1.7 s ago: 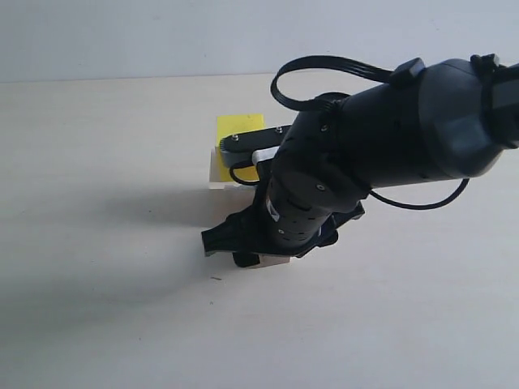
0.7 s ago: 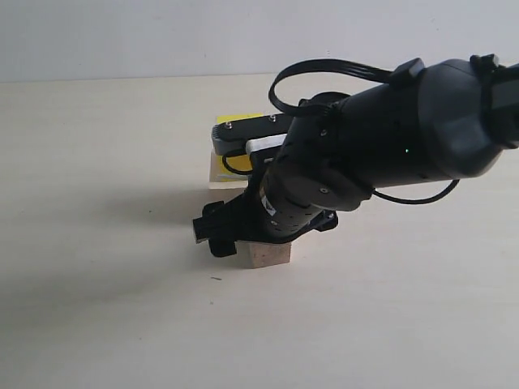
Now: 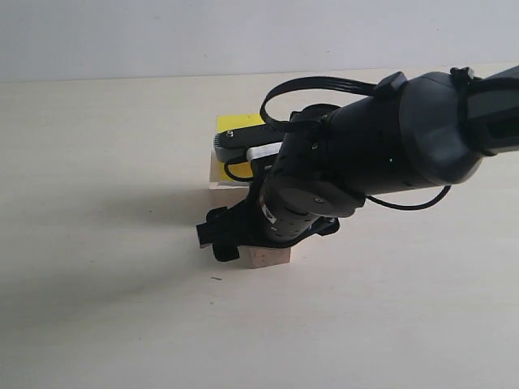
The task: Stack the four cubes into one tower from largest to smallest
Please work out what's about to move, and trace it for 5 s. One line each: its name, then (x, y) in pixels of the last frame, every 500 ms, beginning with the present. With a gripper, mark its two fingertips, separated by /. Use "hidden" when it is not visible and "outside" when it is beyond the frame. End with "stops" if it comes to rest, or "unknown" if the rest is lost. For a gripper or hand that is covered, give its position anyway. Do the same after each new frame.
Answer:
medium wooden cube: (267, 246) (267, 246) (267, 246) (271, 247) (285, 253) (298, 158) (281, 94) (243, 85) (244, 91) (241, 102) (242, 107)
robot's right gripper: (227, 246)/(296, 229) (230, 250)/(298, 232) (239, 248)/(293, 236) (252, 249)/(295, 240) (258, 255)/(305, 241) (299, 185)/(355, 172) (236, 86)/(296, 79) (204, 78)/(259, 68) (218, 86)/(271, 82) (215, 101)/(265, 99) (214, 107)/(263, 105)

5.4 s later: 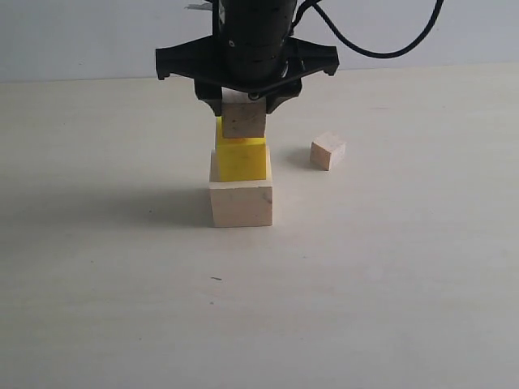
robot's right gripper: (216, 107)/(266, 106) (216, 115)/(265, 113) (216, 114)/(264, 112) (211, 116)/(269, 114) (207, 117)/(271, 115) (224, 84)/(284, 82) (301, 39)/(302, 39) (404, 51)/(404, 51) (388, 99)/(388, 99) (354, 79)/(354, 78) (331, 107)/(331, 107)

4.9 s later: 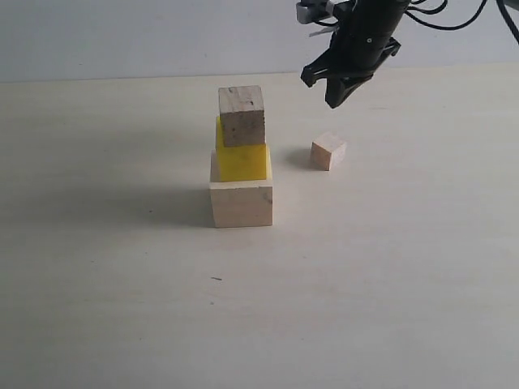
small wooden cube: (328, 151) (328, 151) (328, 151) (328, 151) (328, 151) (328, 151) (328, 151) (330, 151) (341, 135) hidden hidden
robot's right gripper: (332, 104)/(332, 104) (314, 114)/(314, 114) (327, 132)/(330, 130) (307, 137)/(335, 117) (317, 147)/(347, 125) (309, 151)/(340, 134) (310, 162)/(339, 144) (311, 160)/(337, 144) (318, 162)/(337, 150) (344, 39)/(365, 32) outside

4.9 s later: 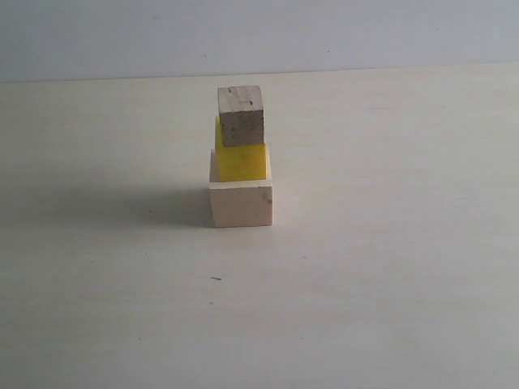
small wooden cube: hidden (293, 0) (261, 1) (250, 13) (241, 38) (278, 27) (263, 40) (244, 51) (234, 54) (234, 60) (234, 66)
robot's right gripper: outside outside outside (248, 31)/(255, 9) (229, 50)/(234, 26) (287, 22)/(295, 1) (249, 43)/(256, 21) (223, 60)/(230, 37) (222, 58)/(230, 36) (222, 68)/(230, 47) (222, 68)/(230, 48)

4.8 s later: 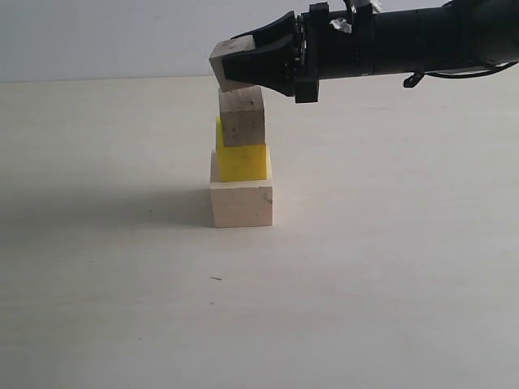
small wooden cube: (234, 63) (234, 69) (235, 75) (235, 79) (235, 79) (238, 81) (243, 84) stops
robot's right gripper: (222, 68)/(230, 49) (223, 75)/(231, 57) (223, 78)/(231, 59) (224, 84)/(231, 64) (224, 84)/(231, 64) (224, 84)/(231, 64) (220, 80)/(233, 52) (223, 30)/(235, 13) outside (352, 53)/(352, 53) (344, 61)/(345, 61)

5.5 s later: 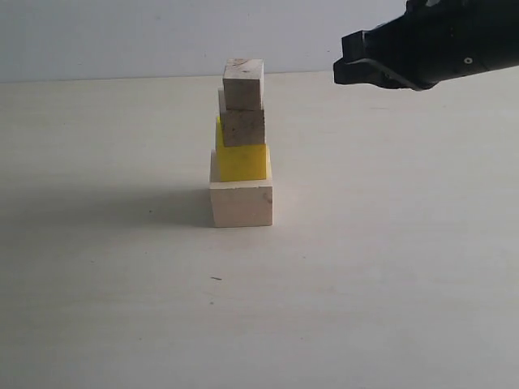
small wooden cube: (243, 84) (243, 84) (243, 84) (241, 84) (228, 85) stops
robot's left gripper: outside outside outside outside outside outside outside outside outside (5, 42)/(5, 41) (145, 57)/(145, 57)
robot's right gripper: (334, 74)/(334, 74) (301, 68)/(301, 68) (279, 86)/(279, 86) (271, 82)/(271, 82) (250, 96)/(250, 97) (258, 93)/(258, 93) (256, 79)/(257, 79) (292, 50)/(292, 50) (301, 60)/(301, 60) (309, 67)/(310, 67) (295, 90)/(296, 90)

